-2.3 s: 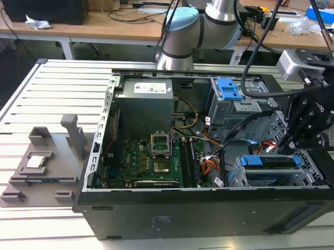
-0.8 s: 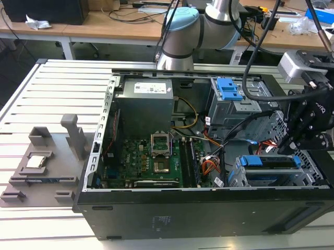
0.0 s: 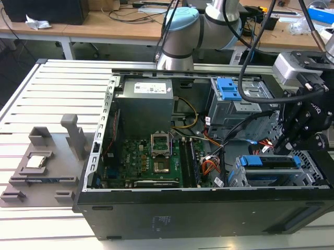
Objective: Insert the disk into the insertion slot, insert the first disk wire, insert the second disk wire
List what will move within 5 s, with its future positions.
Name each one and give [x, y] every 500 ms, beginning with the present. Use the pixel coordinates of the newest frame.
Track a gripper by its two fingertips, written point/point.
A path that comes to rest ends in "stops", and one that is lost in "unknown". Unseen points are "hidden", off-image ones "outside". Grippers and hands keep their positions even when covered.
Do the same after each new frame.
gripper: [282, 148]/[283, 151] [282, 149]/[283, 153] [283, 151]/[284, 154] [283, 152]/[284, 155] [282, 152]/[284, 155] [283, 152]/[285, 155] [284, 152]/[285, 155] [283, 153]/[285, 156] [282, 154]/[284, 157] stops

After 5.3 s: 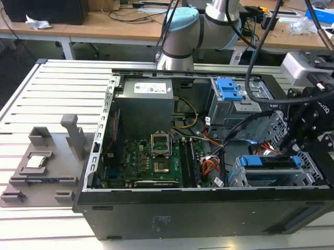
gripper: [284, 148]/[288, 155] [291, 145]/[291, 145] [295, 139]/[296, 139] [296, 139]/[296, 139] [296, 139]/[296, 139] [296, 139]/[296, 139] [294, 139]/[294, 139] [289, 139]/[289, 139] [283, 140]/[283, 140] [272, 142]/[273, 142] [267, 142]/[267, 143]

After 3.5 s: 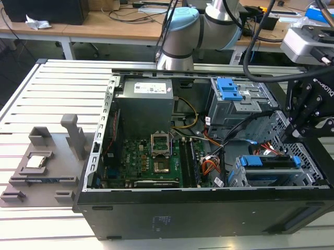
gripper: [289, 139]/[289, 139] [283, 140]/[283, 140] [272, 142]/[273, 142] [267, 142]/[267, 143] [262, 142]/[262, 142] [259, 141]/[259, 141] [259, 141]/[259, 141] [257, 137]/[261, 145] [254, 136]/[259, 147] [248, 134]/[252, 145] [246, 135]/[251, 146]

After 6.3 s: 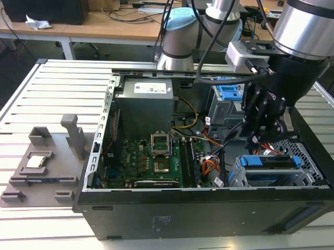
gripper: [246, 136]/[252, 147] [246, 138]/[253, 148] [248, 141]/[256, 151] [250, 140]/[259, 150] [252, 144]/[261, 153] [256, 148]/[257, 150] [256, 149]/[258, 150] [264, 147]/[266, 149] [271, 147]/[272, 148] [271, 147]/[273, 149] [267, 144]/[269, 145]

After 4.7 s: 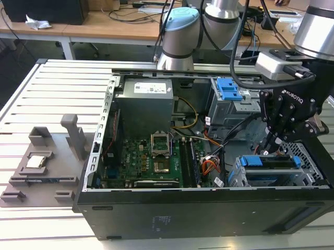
gripper: [270, 146]/[272, 148] [265, 141]/[267, 143] [263, 140]/[265, 142] [263, 140]/[264, 142] [262, 140]/[263, 142] [261, 140]/[262, 141] [263, 143]/[264, 145] [267, 143]/[267, 144] [269, 149]/[270, 151] [271, 151]/[272, 153] [273, 151]/[274, 153]

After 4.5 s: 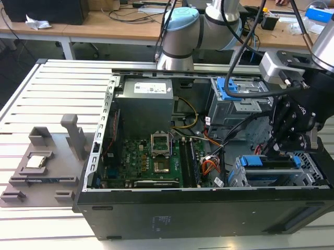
gripper: [271, 151]/[272, 153] [273, 151]/[274, 153] [272, 152]/[273, 154] [273, 154]/[274, 156] [274, 155]/[275, 157] [274, 155]/[275, 157] [273, 153]/[276, 160] [278, 145]/[282, 153] [282, 139]/[286, 147] [284, 136]/[288, 144] [288, 137]/[288, 137]

